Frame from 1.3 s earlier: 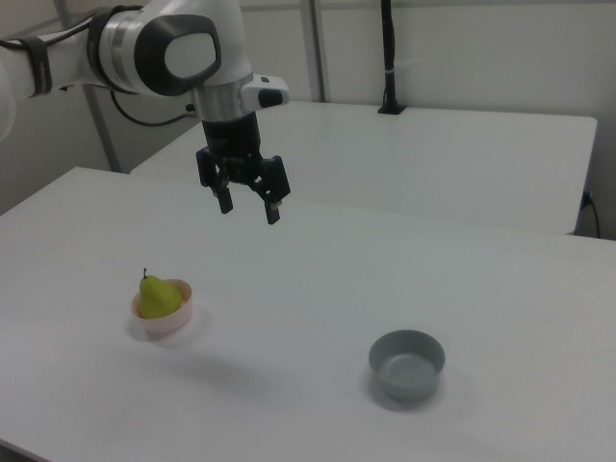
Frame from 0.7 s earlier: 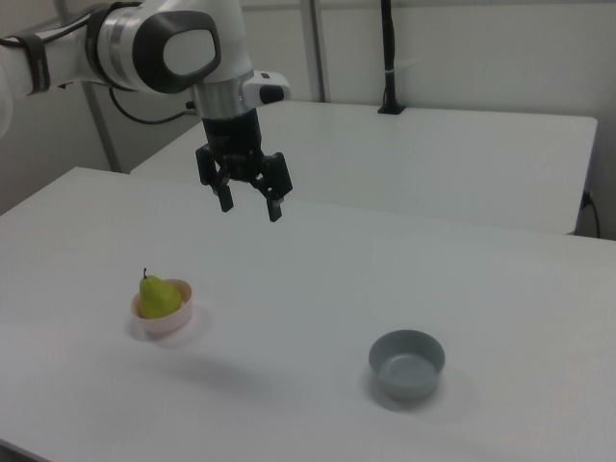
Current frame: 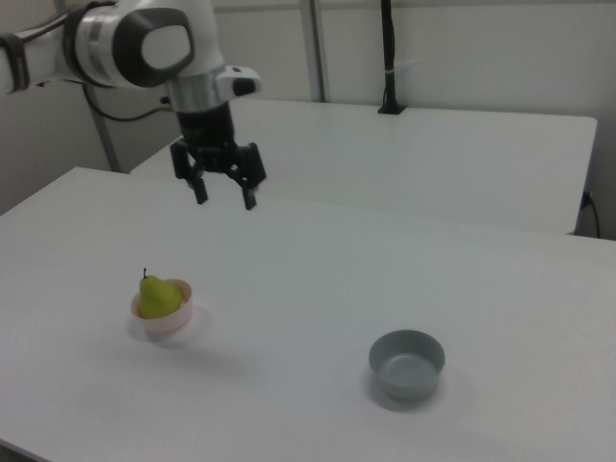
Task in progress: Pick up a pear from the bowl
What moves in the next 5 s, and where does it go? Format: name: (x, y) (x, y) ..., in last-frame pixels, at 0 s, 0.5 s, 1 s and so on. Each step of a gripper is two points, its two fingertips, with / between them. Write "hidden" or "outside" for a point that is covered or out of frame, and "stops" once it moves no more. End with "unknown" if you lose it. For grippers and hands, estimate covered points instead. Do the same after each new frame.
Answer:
green pear: (159, 298) (159, 298) (159, 298) (161, 299) (164, 299) (165, 298) (169, 282) (173, 265) (191, 261) (237, 282) (283, 302)
gripper: (251, 208)/(207, 203) (190, 201)/(145, 201) (166, 260)/(122, 262) (175, 283)/(136, 287) (176, 296)/(144, 301) (175, 296)/(145, 300) (172, 286)/(146, 290) (161, 270)/(135, 274) (209, 246)/(183, 247) (278, 276)/(253, 274) (290, 300)/(265, 299)

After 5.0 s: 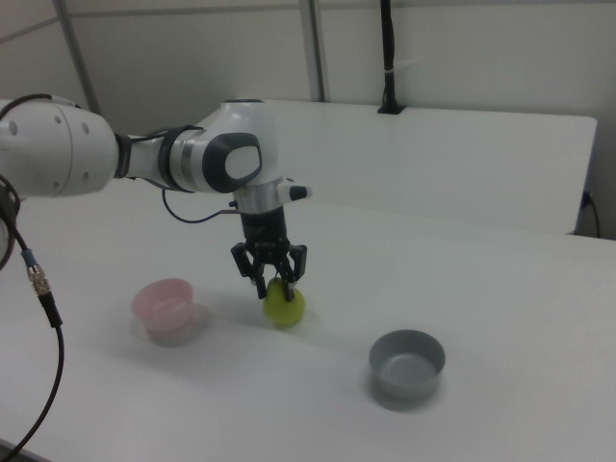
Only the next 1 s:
gripper: (290, 300)/(265, 299) (300, 278)/(259, 275) (286, 224)/(242, 217)

